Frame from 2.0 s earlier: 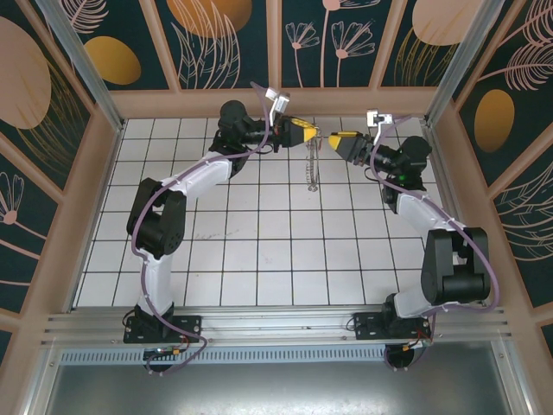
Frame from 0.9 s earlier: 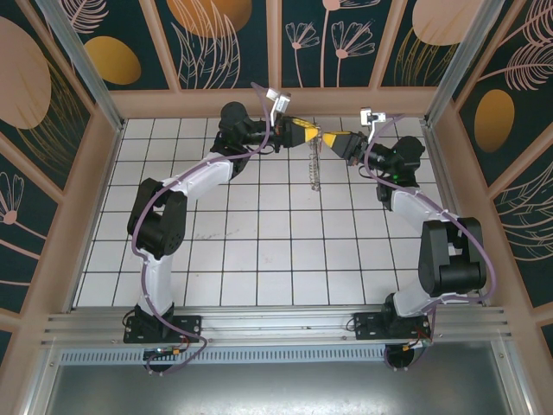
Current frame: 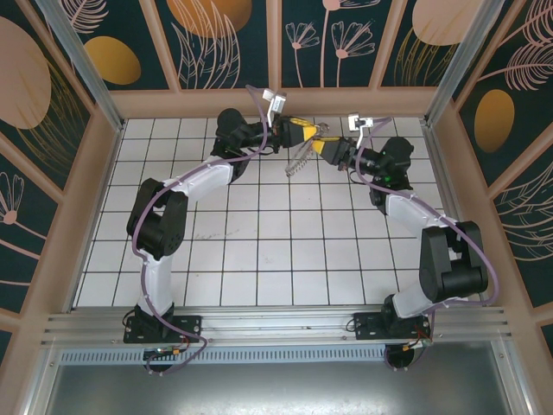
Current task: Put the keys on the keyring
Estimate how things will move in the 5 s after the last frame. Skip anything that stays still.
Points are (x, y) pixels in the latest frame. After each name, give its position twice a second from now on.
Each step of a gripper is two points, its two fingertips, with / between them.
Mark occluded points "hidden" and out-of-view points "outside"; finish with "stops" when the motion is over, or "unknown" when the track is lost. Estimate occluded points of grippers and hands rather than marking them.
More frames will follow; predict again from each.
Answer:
key with red tag: (311, 147) (318, 144) (314, 139) (314, 136) (314, 136) (314, 136) (314, 135) (315, 137) (317, 136) (316, 131) (313, 129)
robot's left gripper: (314, 129)/(314, 129) (314, 125)/(314, 125) (309, 121)/(309, 122) (308, 118)/(308, 118) (308, 118)/(308, 118) (309, 118)/(309, 118) (309, 119)/(309, 119) (308, 118)/(308, 118) (301, 116)/(304, 118) (299, 106)/(303, 109) (302, 108)/(305, 111)
robot's right gripper: (314, 142)/(314, 141) (332, 147)/(335, 143) (338, 125)/(340, 124) (327, 115)/(327, 116) (319, 116)/(319, 117) (317, 115)/(317, 115) (315, 115)/(315, 115) (315, 115)/(315, 115) (321, 116)/(321, 116) (316, 109)/(316, 109) (313, 110)/(313, 110)

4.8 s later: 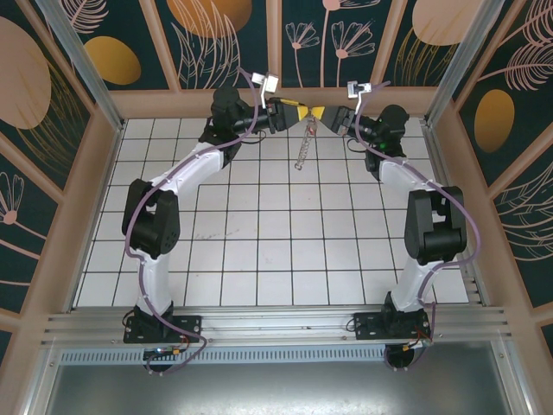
key with red tag: (313, 129) (312, 130) (311, 130) (311, 130) (310, 129) (309, 129) (313, 123) (314, 130) (314, 129) (309, 134) (299, 134)
robot's left gripper: (302, 106)/(305, 109) (300, 109)/(303, 111) (300, 110)/(303, 112) (301, 107)/(303, 109) (301, 109)/(303, 110) (304, 112)/(305, 113) (305, 113)/(305, 113) stops
robot's right gripper: (314, 109)/(314, 109) (313, 111)/(313, 111) (313, 111)/(313, 111) (312, 110)/(312, 110) (311, 110)/(311, 110) (310, 109)/(310, 109) (310, 108)/(310, 108) (326, 116)/(326, 117) (317, 120)/(318, 121) (315, 126)/(315, 126) (307, 132)/(307, 132)

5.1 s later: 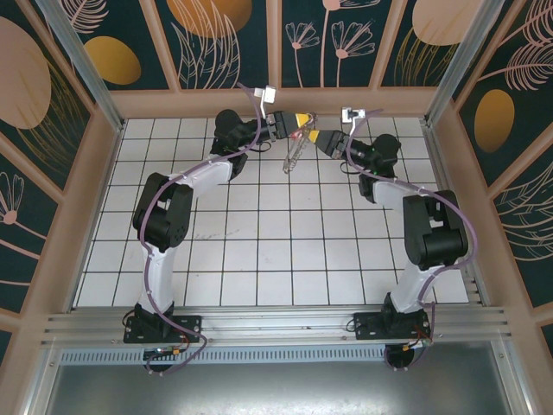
large metal keyring with small rings: (299, 144) (300, 143) (300, 141) (301, 140) (300, 140) (300, 141) (301, 146) (312, 144) (304, 147) (302, 141) (302, 142)
key with red tag: (297, 133) (307, 132) (308, 131) (308, 130) (308, 130) (308, 131) (310, 134) (315, 137) (314, 134) stops
robot's left gripper: (306, 117)/(306, 117) (305, 114)/(305, 114) (304, 113)/(304, 113) (304, 111)/(304, 111) (304, 110)/(304, 111) (304, 110)/(304, 110) (302, 112)/(303, 112) (294, 103)/(297, 105) (297, 110)/(298, 111) (302, 110)/(303, 111) (307, 112)/(308, 113)
robot's right gripper: (308, 133)/(308, 133) (323, 137)/(326, 138) (332, 112)/(333, 114) (321, 107)/(320, 110) (313, 108)/(312, 111) (310, 110)/(310, 111) (311, 116)/(311, 116) (317, 120)/(317, 120) (316, 116)/(316, 116) (316, 113)/(316, 113) (312, 115)/(312, 115)

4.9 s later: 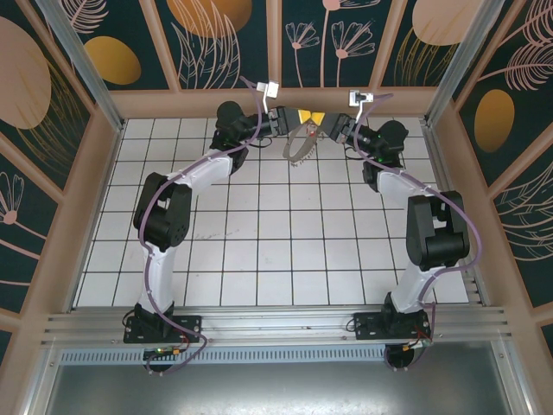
key with red tag: (311, 131) (312, 132) (311, 131) (309, 129) (305, 129) (299, 128) (297, 126) (301, 128) (305, 132) stops
robot's right gripper: (313, 115)/(313, 115) (312, 115)/(312, 115) (312, 116)/(313, 116) (319, 119)/(320, 119) (310, 124)/(311, 123) (307, 126)/(307, 126) (300, 127)/(300, 127) (298, 133)/(300, 133) (318, 131)/(321, 130) (319, 117)/(322, 117) (315, 115)/(316, 116)

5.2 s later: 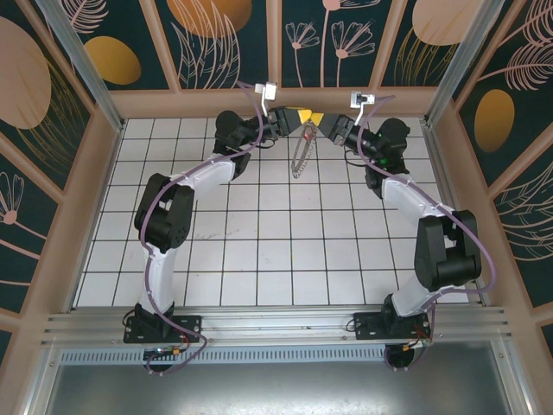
large metal keyring with small rings: (303, 148) (305, 146) (305, 145) (301, 150) (304, 146) (306, 148) (310, 150) stops
key with red tag: (308, 135) (308, 134) (311, 135) (309, 140) (309, 137) (311, 137) (312, 139) (314, 140) (314, 141) stops
robot's left gripper: (309, 112)/(309, 112) (309, 111)/(309, 112) (299, 100)/(301, 104) (301, 105)/(303, 109) (303, 113)/(305, 115) (307, 116)/(309, 118) (309, 117)/(309, 117) (311, 119)/(311, 119) (311, 121)/(311, 121) stops
robot's right gripper: (313, 115)/(314, 115) (313, 115)/(313, 115) (319, 114)/(319, 114) (314, 122)/(314, 122) (314, 120)/(314, 120) (314, 119)/(314, 119) (315, 118)/(315, 118) (324, 124)/(327, 122) (328, 134)/(334, 132) (313, 147)/(320, 143) (310, 145)/(316, 141)

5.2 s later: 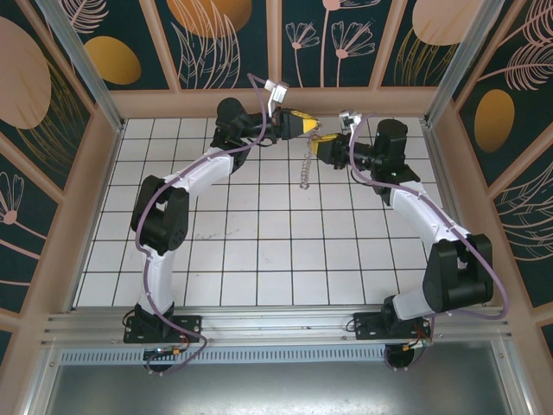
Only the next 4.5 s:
large metal keyring with small rings: (309, 156) (313, 155) (314, 153) (313, 154) (311, 156) (316, 154) (312, 154) (313, 151) (314, 149) (320, 151)
key with red tag: (313, 145) (316, 144) (318, 144) (321, 143) (323, 142) (326, 140) (324, 138) hidden hidden hidden
robot's left gripper: (314, 122)/(314, 122) (314, 122)/(314, 122) (315, 123)/(315, 123) (315, 123)/(315, 123) (315, 124)/(315, 124) (315, 124)/(315, 124) (315, 125)/(315, 125) (314, 121)/(314, 122) (314, 118)/(314, 121) (285, 111)/(289, 115)
robot's right gripper: (311, 144)/(314, 141) (314, 144)/(314, 144) (316, 144)/(316, 144) (318, 141)/(318, 141) (322, 142)/(322, 142) (325, 138)/(325, 138) (322, 134)/(322, 134) (326, 127)/(326, 127) (328, 123)/(328, 123) (329, 128)/(329, 128)

